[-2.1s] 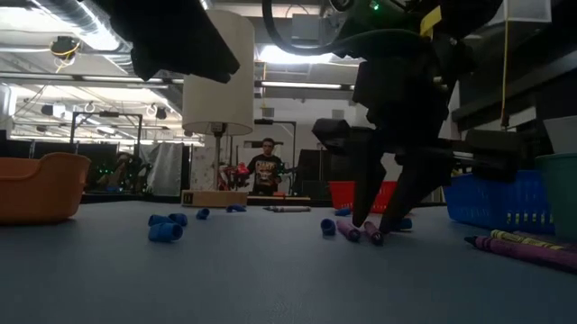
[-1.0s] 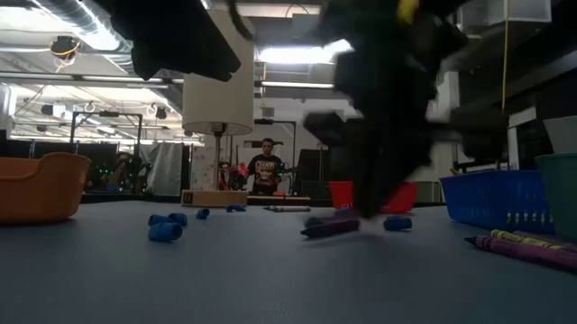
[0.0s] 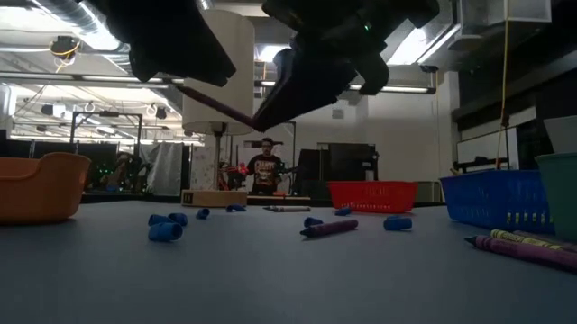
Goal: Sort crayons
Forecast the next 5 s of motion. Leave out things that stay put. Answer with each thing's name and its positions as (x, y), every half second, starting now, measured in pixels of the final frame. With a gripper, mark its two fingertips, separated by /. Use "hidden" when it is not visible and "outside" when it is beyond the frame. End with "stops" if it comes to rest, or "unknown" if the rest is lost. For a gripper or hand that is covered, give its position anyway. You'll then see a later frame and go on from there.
purple crayon: (219, 106) (218, 103) (218, 103) (218, 103) (218, 103) (218, 103) (181, 107) hidden hidden hidden hidden
robot's left gripper: (230, 84)/(233, 75) (220, 98)/(223, 91) (211, 106)/(213, 99) (210, 107)/(212, 100) (211, 105)/(211, 103) (209, 105)/(209, 104) (152, 107)/(151, 106) (20, 97)/(20, 95) outside outside (16, 107)/(15, 98)
robot's right gripper: (256, 127)/(255, 127) (253, 122)/(252, 122) (253, 121)/(252, 121) (253, 121)/(252, 121) (253, 122)/(252, 122) (253, 122)/(253, 122) (260, 123)/(255, 126) (273, 135)/(266, 136) (277, 138)/(269, 139) (337, 178)/(321, 176) (367, 212)/(345, 207)

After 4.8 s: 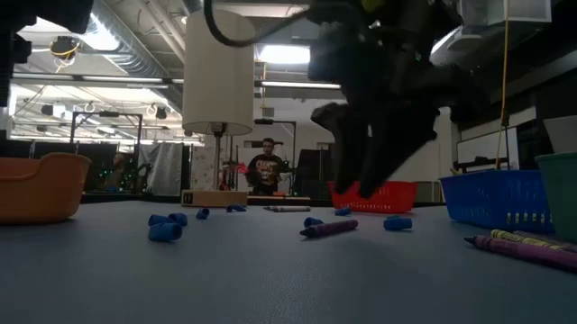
purple crayon: (329, 229) (329, 229) (328, 229) (324, 220) (302, 191) (264, 152) (245, 125) (244, 124) (243, 122) (229, 115) (151, 90)
robot's left gripper: outside (30, 107)/(31, 98) (116, 67)/(119, 49) (176, 42)/(178, 24) (198, 105)/(203, 93) (235, 116)/(245, 104) (240, 129)/(249, 114) (243, 128)/(249, 119) (244, 127)/(245, 124) (231, 129)/(232, 128) (150, 79)/(150, 76)
robot's right gripper: (361, 196)/(340, 194) (352, 225)/(331, 217) (354, 246)/(340, 240) (351, 242)/(349, 242) (338, 207)/(336, 207) (282, 161)/(280, 161) (256, 132)/(255, 132) stops

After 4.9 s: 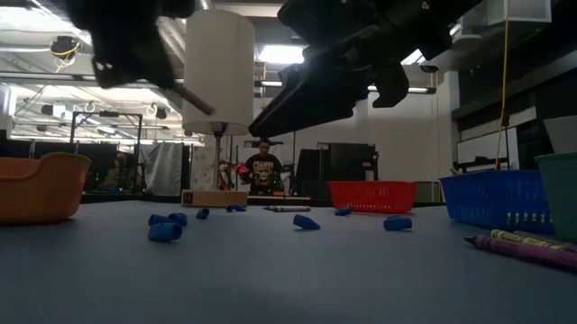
purple crayon: (177, 87) (47, 103) hidden hidden hidden hidden hidden hidden hidden hidden hidden
gray crayon: (290, 210) (290, 210) (290, 210) (290, 210) (290, 210) (290, 210) (291, 210) (295, 210) (296, 210) (303, 210) (307, 210)
robot's left gripper: (173, 88)/(173, 86) (41, 100)/(41, 99) outside (12, 104)/(9, 96) (44, 105)/(43, 99) (83, 97)/(85, 89) (112, 88)/(116, 80) (121, 93)/(127, 84) stops
robot's right gripper: (259, 133)/(253, 133) (259, 133)/(253, 133) (253, 134)/(257, 132) (282, 164)/(284, 163) (297, 184)/(295, 183) (300, 211)/(299, 208) (293, 205)/(291, 203) (290, 210)/(288, 207) (293, 214)/(292, 210) (305, 212)/(304, 211) (306, 212)/(305, 212)

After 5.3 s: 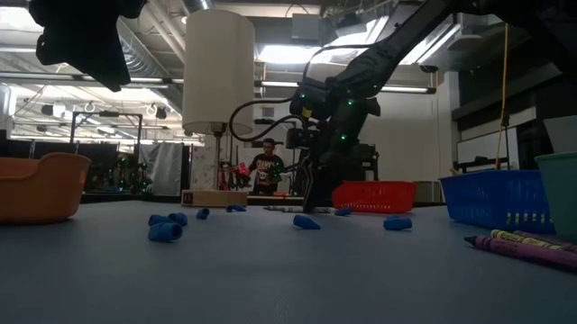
gray crayon: (307, 210) (307, 210) (297, 208) (286, 207) (281, 206) (281, 206) (281, 206) (288, 206) (300, 206) stops
robot's right gripper: (305, 212)/(305, 211) (305, 210)/(305, 210) (303, 176)/(303, 176) (282, 160)/(282, 160) (289, 163)/(289, 161) (297, 178)/(298, 176) (300, 201)/(300, 199) (299, 202)/(299, 201) (309, 210)/(308, 209) (309, 201)/(306, 198) (300, 202)/(295, 198)

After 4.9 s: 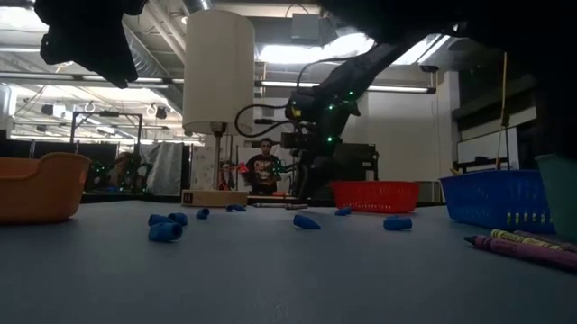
gray crayon: (303, 207) (301, 207) (302, 208) (307, 197) (314, 183) (329, 172) (359, 164) (363, 165) hidden hidden hidden
robot's left gripper: (128, 89)/(134, 81) (133, 87)/(139, 78) (133, 87)/(139, 78) (145, 82)/(151, 73) (188, 72)/(194, 64) (224, 87)/(231, 82) (275, 124)/(282, 120) (294, 138)/(302, 135) (289, 163)/(297, 160) (289, 180)/(297, 177) (293, 176)/(300, 173)
robot's right gripper: (300, 200)/(296, 196) (304, 212)/(300, 208) (308, 213)/(305, 211) (309, 212)/(308, 212) (313, 193)/(312, 193) (328, 167)/(327, 167) (362, 163)/(361, 164) (367, 165)/(366, 165) (365, 151)/(364, 153) (366, 104)/(367, 108) (361, 84)/(361, 89)

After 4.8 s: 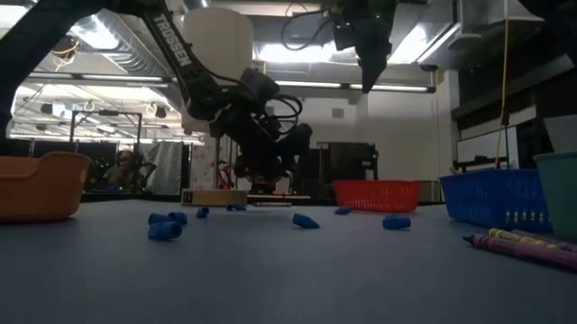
robot's left gripper: (291, 175)/(299, 172) (292, 181)/(300, 177) (282, 187)/(290, 183) (280, 191)/(288, 188) (273, 196)/(282, 193) (269, 199)/(278, 195) (267, 201)/(275, 197) (264, 204)/(272, 199) (261, 204)/(270, 199) (259, 203)/(268, 199) (255, 204)/(263, 199)
robot's right gripper: (365, 90)/(366, 93) (360, 75)/(358, 80) stops

